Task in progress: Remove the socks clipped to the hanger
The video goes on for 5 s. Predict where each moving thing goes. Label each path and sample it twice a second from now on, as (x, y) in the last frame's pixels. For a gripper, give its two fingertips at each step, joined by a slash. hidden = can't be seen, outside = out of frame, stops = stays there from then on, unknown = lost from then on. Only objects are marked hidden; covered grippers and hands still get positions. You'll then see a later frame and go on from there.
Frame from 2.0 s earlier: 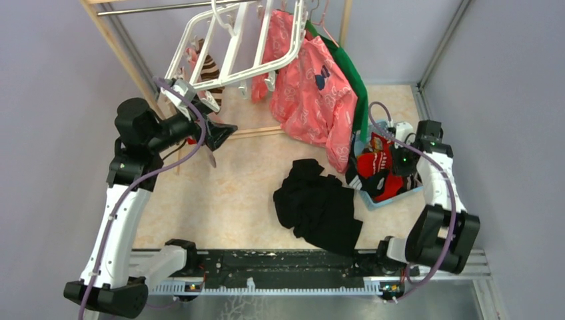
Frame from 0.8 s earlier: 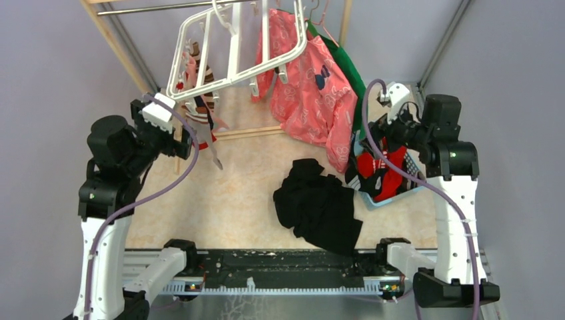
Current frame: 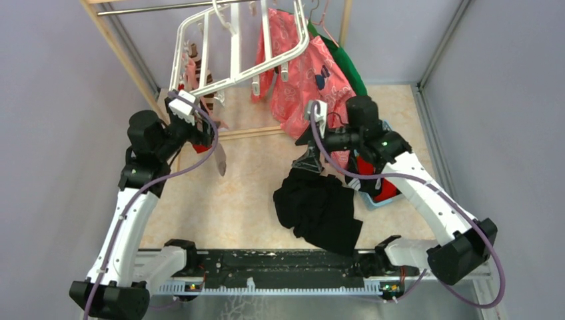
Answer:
white clip hanger: (238, 43) (240, 44) (240, 48) (239, 48) (240, 48) (239, 49) (239, 48) (225, 49) stops
grey sock with striped cuff: (215, 147) (229, 156) (233, 138) (237, 143) (238, 146) (238, 144) (239, 145) (240, 147) stops
red sock with beige cuff: (195, 122) (202, 124) (209, 132) (210, 134) (209, 135) (213, 135) (211, 133) (216, 138) (221, 144) (221, 147) (219, 149)
dark navy sock: (200, 110) (201, 113) (203, 117) (203, 119) (203, 119) (200, 122) (200, 122) (197, 127) stops
brown striped sock: (201, 75) (200, 81) (199, 81) (199, 83) (197, 86) (195, 86) (196, 86) hidden hidden hidden hidden
pink patterned sock: (200, 91) (194, 89) (193, 90) (192, 91) (187, 93) (186, 94) (188, 94) (175, 99) stops
robot's left gripper: (198, 109)/(219, 121) (221, 120)/(233, 132) (232, 124)/(241, 139) (237, 131)/(244, 145) (228, 132)/(237, 146) (238, 149)/(238, 149) stops
robot's right gripper: (292, 164)/(295, 144) (267, 158)/(271, 141) (241, 161)/(245, 144) (235, 149)/(235, 146) (236, 151)/(236, 150) (237, 151)/(237, 148) (238, 128)/(240, 115) (229, 125)/(231, 116) (235, 129)/(235, 121) (225, 116)/(223, 109) (221, 118)/(219, 113)

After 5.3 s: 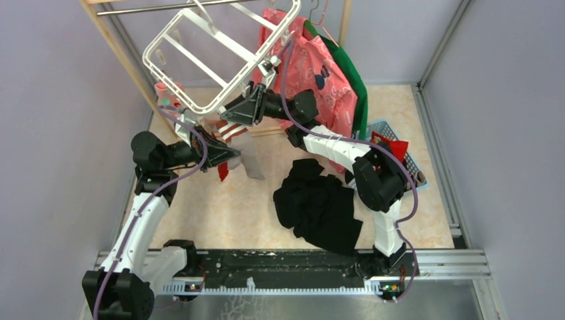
grey sock with striped cuff: (241, 149) (241, 150) (240, 151) (240, 151) (240, 151) (240, 152) (244, 165) (243, 172) (242, 167) (243, 167) (245, 171)
red sock with beige cuff: (218, 149) (215, 144) (213, 142) (213, 142) (213, 143) (213, 144) (207, 137) (212, 139) (197, 136) (183, 133) (173, 123)
dark navy sock: (196, 130) (196, 130) (196, 130) (195, 130) (195, 130) (194, 130) (193, 129) (201, 134) (196, 129) (185, 122) (182, 112)
brown striped sock: hidden hidden hidden hidden hidden hidden hidden hidden (182, 99) (180, 88) (192, 79)
pink patterned sock: (172, 101) (173, 100) (173, 100) (172, 100) (171, 100) (170, 101) (172, 101) (171, 106) (180, 104) (185, 102) (192, 99)
robot's left gripper: (240, 151)/(240, 151) (240, 151)/(240, 151) (240, 154)/(240, 154) (240, 154)/(240, 154) (240, 155)/(240, 155) (240, 156)/(240, 156) (240, 160)/(240, 160) stops
robot's right gripper: (220, 116)/(218, 112) (218, 111)/(217, 109) (217, 118)/(215, 114) (216, 122)/(213, 118) (214, 116)/(212, 115) (214, 113)/(213, 113) (222, 105)/(221, 105) (240, 117)/(243, 115) (265, 154)/(269, 146) (258, 180)/(260, 165) (247, 180)/(247, 176)

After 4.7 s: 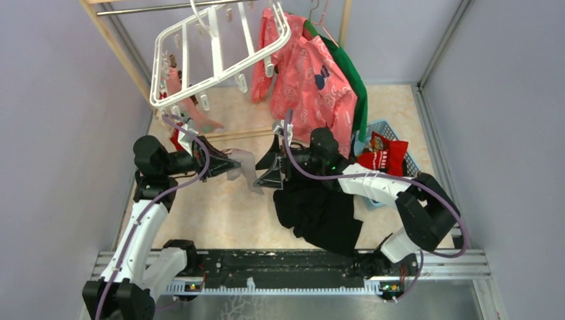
grey sock with striped cuff: (245, 168) (246, 173) (278, 157) (335, 135) (374, 150) (391, 166) (398, 172) stops
red sock with beige cuff: (177, 132) (170, 118) (169, 109) (170, 104) (168, 106) (168, 110) (174, 116) (182, 134) (189, 137) stops
dark navy sock: (178, 118) (184, 108) (189, 102) (189, 99) (187, 101) (186, 105) (184, 110) (184, 119) (179, 117) (181, 120) (182, 123)
brown striped sock: (179, 81) (199, 78) (211, 75) (215, 75) (211, 73) (202, 72) (193, 77) (182, 81) stops
pink patterned sock: (186, 102) (195, 97) (202, 92) (205, 91) (202, 92) (196, 93) (191, 97) (187, 100) stops
robot's left gripper: (240, 163)/(240, 163) (240, 165)/(240, 165) (228, 144)/(235, 163) (210, 133)/(226, 156) (208, 137)/(224, 160) (206, 137)/(223, 159) (196, 142)/(216, 162) (182, 143)/(206, 163) (160, 142)/(188, 158) (163, 139)/(188, 149) (179, 132)/(188, 135)
robot's right gripper: (253, 183)/(254, 168) (246, 175)/(246, 175) (279, 158)/(279, 158) (345, 131)/(345, 131) (384, 148)/(384, 148) (392, 161)/(393, 160) (390, 169)/(401, 164) (390, 151)/(413, 141) (367, 148)/(386, 132) (331, 163)/(340, 142) (322, 167)/(330, 147)

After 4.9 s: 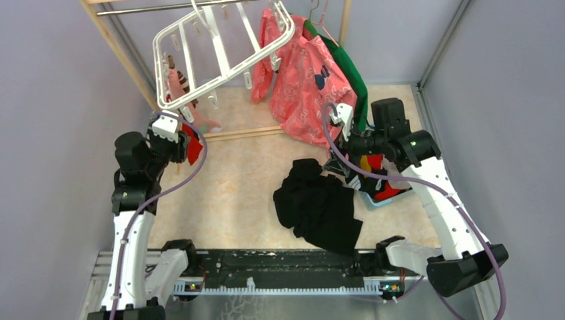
red sock with beige cuff: (190, 140) (204, 142) (218, 149) (226, 152) (227, 151) (227, 150) (229, 154) (226, 153) (224, 156) stops
dark navy sock: (182, 122) (185, 127) (192, 135) (197, 136) (194, 130) (190, 127) (193, 129) (194, 126) (191, 126) stops
brown striped sock: (182, 85) (185, 83) (185, 87) hidden hidden (183, 96) hidden hidden hidden hidden hidden
pink patterned sock: (186, 102) (186, 100) (178, 104) (171, 108) stops
robot's left gripper: (176, 132)/(189, 136) (196, 134)/(196, 134) (215, 144)/(215, 144) (223, 148)/(223, 148) (224, 145)/(224, 145) (225, 144)/(225, 144) (227, 152)/(227, 152) (221, 147)/(225, 154) (199, 123)/(214, 132) (195, 115)/(210, 120) (195, 113)/(210, 118)
robot's right gripper: (323, 167)/(331, 147) (317, 163)/(326, 143) (304, 152)/(315, 129) (280, 156)/(284, 135) (264, 160)/(269, 139) (246, 167)/(250, 149) (232, 162)/(234, 149) (231, 160)/(231, 160) (229, 165)/(229, 165) (228, 169)/(228, 168) (225, 170)/(225, 169)

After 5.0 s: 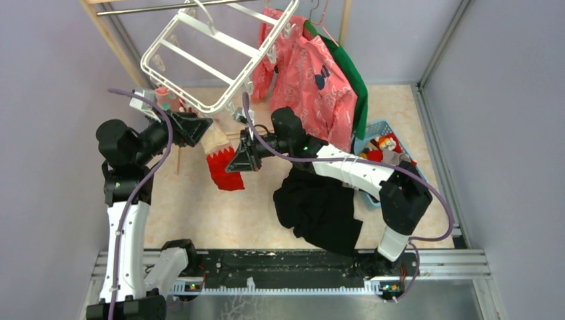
red sock with beige cuff: (222, 158) (219, 159) (219, 161) (230, 173) (261, 176) (327, 163) (368, 159) (378, 165) (383, 166) (379, 154) (378, 155)
dark navy sock: (189, 126) (189, 126) (191, 127) (199, 135) (204, 136) (200, 133) stops
robot's left gripper: (195, 113)/(210, 118) (197, 112)/(210, 115) (200, 112)/(208, 114) (202, 112)/(205, 113) (204, 115)/(213, 120) (204, 115)/(216, 123) (204, 115)/(217, 124) stops
robot's right gripper: (225, 170)/(225, 169) (220, 171)/(220, 170) (221, 171)/(221, 170) (223, 172)/(224, 172) (256, 170)/(256, 169) (329, 149)/(329, 149) (370, 154)/(371, 154) (390, 161)/(391, 161) (386, 161)/(386, 160) (378, 141)/(379, 141) (372, 140)/(388, 137)

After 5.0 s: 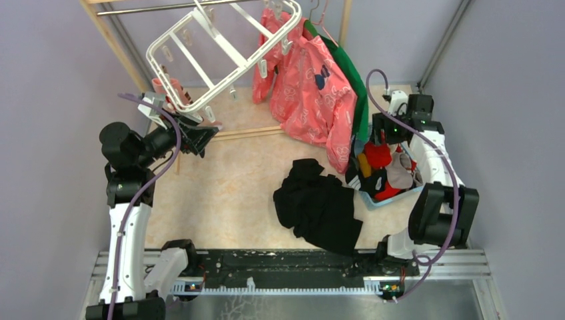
white clip hanger: (223, 50) (223, 49) (222, 46) (220, 44) (217, 43) (215, 43) stops
dark navy sock: (196, 131) (191, 127) (187, 123) (184, 119) (184, 114) (183, 109) (181, 106) (183, 109) (183, 113) stops
brown striped sock: (182, 95) (182, 93) (185, 86) (188, 80) (194, 77) (200, 78) (200, 79) stops
pink patterned sock: (180, 103) (182, 103) (186, 102) (190, 101) (193, 98) stops
robot's left gripper: (203, 118)/(217, 127) (200, 121)/(217, 133) (173, 134)/(198, 148) (143, 118)/(171, 126) (166, 108)/(184, 115) (188, 106)/(198, 113) (203, 111)/(208, 116) (194, 125)/(203, 135) (186, 129)/(197, 141) (174, 130)/(189, 139) (163, 128)/(180, 135)
robot's right gripper: (372, 140)/(389, 136) (374, 140)/(394, 134) (355, 147)/(373, 134) (323, 161)/(334, 142) (322, 169)/(332, 151) (321, 169)/(331, 151) (311, 163)/(320, 143) (261, 120)/(270, 97) (239, 96)/(251, 78) (253, 72)/(266, 62) (279, 53)/(293, 45)

